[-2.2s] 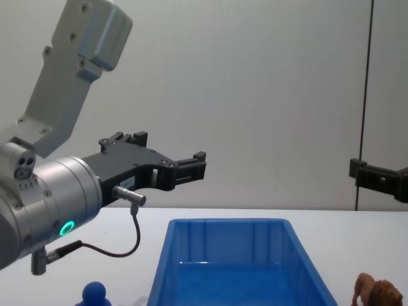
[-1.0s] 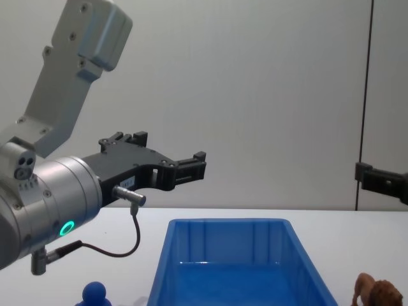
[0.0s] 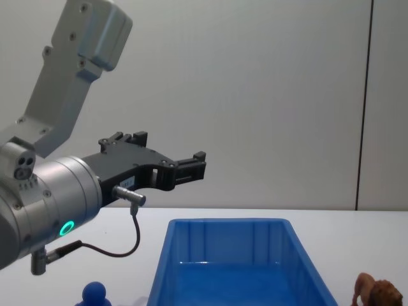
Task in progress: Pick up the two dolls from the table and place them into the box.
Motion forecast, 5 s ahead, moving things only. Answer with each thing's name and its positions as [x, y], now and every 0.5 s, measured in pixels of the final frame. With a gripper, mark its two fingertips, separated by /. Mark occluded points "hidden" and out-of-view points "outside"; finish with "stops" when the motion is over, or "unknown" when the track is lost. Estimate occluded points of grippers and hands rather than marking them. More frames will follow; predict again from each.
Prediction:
pink toy pig: hidden hidden hidden hidden hidden [390, 194] [337, 199] [278, 223] [253, 298] stops
right gripper: outside outside outside outside outside [377, 207]/[402, 196] [323, 208]/[348, 197] [264, 210]/[295, 198] [258, 217]/[305, 197] [299, 220]/[349, 199] [323, 250]/[372, 227]

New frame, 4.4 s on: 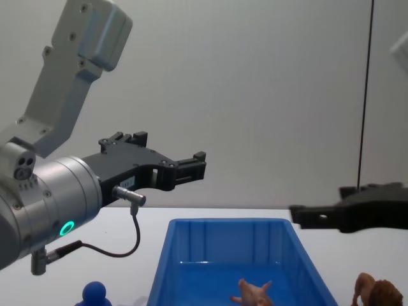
pink toy pig: [253, 298] [253, 298] [253, 298] [253, 298] [253, 298] [253, 298] [253, 298] [251, 297] [243, 296] [235, 295] [231, 295]
brown toy lion: [377, 295] [377, 295] [377, 295] [377, 295] [378, 292] [376, 274] [353, 213] [307, 191] [266, 236] [224, 282] [207, 300]
left gripper: [142, 137]/[201, 158] [142, 137]/[201, 158] [142, 137]/[201, 158] [142, 137]/[201, 158] [142, 137]/[201, 158] [142, 137]/[201, 158] [142, 137]/[201, 158] [142, 137]/[201, 158] [142, 137]/[201, 158] [142, 137]/[201, 158] [133, 148]/[193, 169]
right gripper: [294, 214]/[344, 193] [318, 244]/[367, 221] [343, 275]/[390, 250] [358, 300]/[404, 275] [363, 304]/[398, 286] [365, 287]/[388, 274] [341, 222]/[366, 210] [304, 193]/[330, 181] [305, 205]/[339, 189] [306, 218]/[348, 198] [314, 222]/[360, 201]

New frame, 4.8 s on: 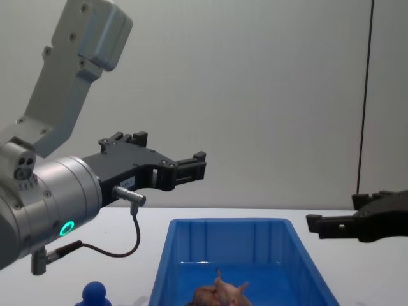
blue toy duck: [94, 300] [94, 300] [94, 300] [94, 300] [94, 300] [94, 300] [94, 300] [90, 295] [117, 247] [168, 242] [201, 246]
left gripper: [142, 137]/[201, 158] [120, 164]/[180, 185] [99, 190]/[160, 211] [76, 223]/[138, 244] [64, 265]/[123, 285] [61, 285]/[117, 304] [68, 296]/[112, 305] [72, 296]/[106, 305] [103, 249]/[131, 261] [155, 210]/[187, 228] [189, 190]/[224, 212]
right gripper: [311, 222]/[357, 201] [318, 222]/[363, 200] [325, 222]/[370, 200] [330, 222]/[374, 200] stops

